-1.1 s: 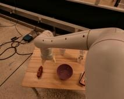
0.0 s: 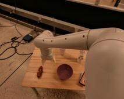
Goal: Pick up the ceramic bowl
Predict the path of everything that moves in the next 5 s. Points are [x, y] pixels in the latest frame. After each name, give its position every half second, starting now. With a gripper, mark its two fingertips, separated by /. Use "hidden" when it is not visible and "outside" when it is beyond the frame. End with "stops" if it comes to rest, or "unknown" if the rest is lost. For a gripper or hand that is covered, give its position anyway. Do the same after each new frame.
robot's right gripper: [43, 65]/[55, 64] [43, 65]/[55, 64] [43, 65]/[55, 64] [43, 65]/[55, 64] [46, 65]/[58, 64] [52, 67]/[63, 67] [53, 71]/[64, 71] [53, 73]/[64, 72] [55, 74]/[63, 73] [57, 73]/[59, 73] [59, 71]/[60, 71]

